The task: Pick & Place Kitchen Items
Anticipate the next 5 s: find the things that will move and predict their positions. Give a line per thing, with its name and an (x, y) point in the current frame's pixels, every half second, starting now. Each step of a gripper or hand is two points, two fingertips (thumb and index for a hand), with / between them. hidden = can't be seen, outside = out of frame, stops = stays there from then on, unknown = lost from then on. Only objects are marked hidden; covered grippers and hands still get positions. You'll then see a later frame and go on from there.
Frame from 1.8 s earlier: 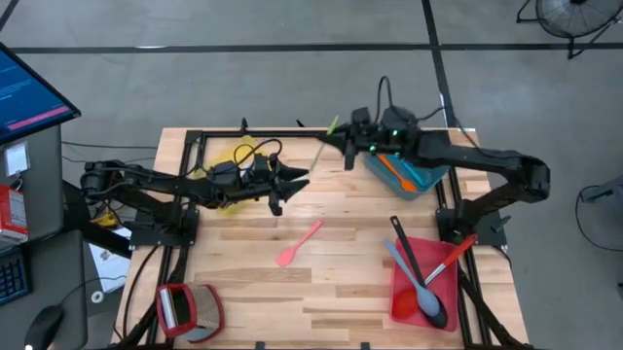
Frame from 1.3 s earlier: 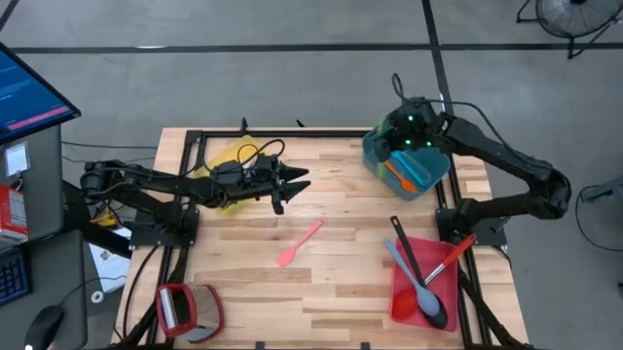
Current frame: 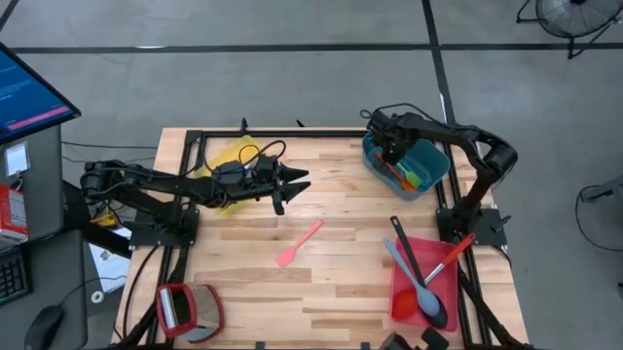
robot's left gripper: (309, 173)/(311, 182) (309, 173)/(311, 183) (308, 186)/(310, 196) (297, 203)/(301, 214) (286, 231)/(290, 242) (295, 241)/(300, 251) (291, 249)/(296, 259) (280, 255)/(284, 264) (281, 256)/(282, 259) (282, 255)/(282, 255) (284, 240)/(284, 240)
robot's right gripper: (390, 160)/(391, 158) (388, 159)/(390, 157) (386, 160)/(390, 156) (382, 169)/(390, 159) (381, 161)/(391, 151) (385, 153)/(397, 144) (383, 157)/(394, 148) (382, 157)/(393, 148) (382, 157)/(393, 148) (375, 167)/(384, 156) (338, 197)/(338, 180)

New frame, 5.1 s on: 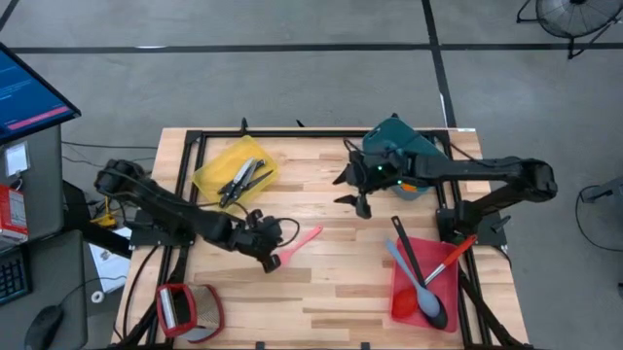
pink spatula: (295, 248) (291, 250) (292, 250) (291, 249) (288, 244) (283, 235) (284, 234) (280, 227) (284, 222) (289, 218) (307, 181)
robot's right gripper: (334, 201)/(333, 184) (314, 233)/(309, 217) (309, 244)/(304, 229) (311, 238)/(308, 228) (306, 228)/(305, 222) (300, 224)/(298, 215) (306, 226)/(303, 211) (304, 223)/(303, 216) (303, 221)/(303, 218) (308, 215)/(308, 213) (320, 192)/(320, 190)

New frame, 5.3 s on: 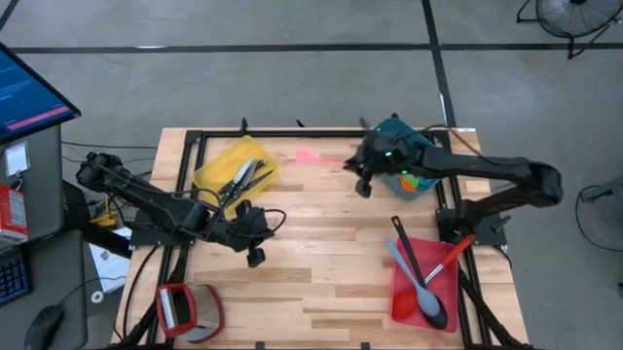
pink spatula: (317, 159) (365, 158) (393, 161) stops
robot's left gripper: (274, 232)/(275, 233) (275, 227)/(276, 228) (276, 225)/(276, 226) (271, 207)/(271, 207) (215, 174)/(215, 174) (227, 193)/(227, 193) (238, 207)/(238, 207) (242, 212)/(242, 212) stops
robot's right gripper: (341, 168)/(341, 166) (386, 148)/(387, 147) (412, 157)/(412, 157) (398, 144)/(398, 144) (414, 147)/(414, 147) (404, 170)/(404, 170) (393, 183)/(393, 183) (391, 188)/(391, 188) stops

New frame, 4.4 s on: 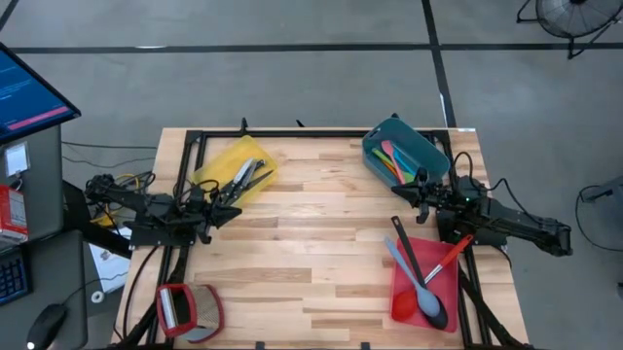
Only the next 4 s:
human hand: outside outside outside outside outside (24, 330)/(47, 305) (23, 333)/(45, 310) (22, 337)/(43, 314) (20, 341)/(42, 319)

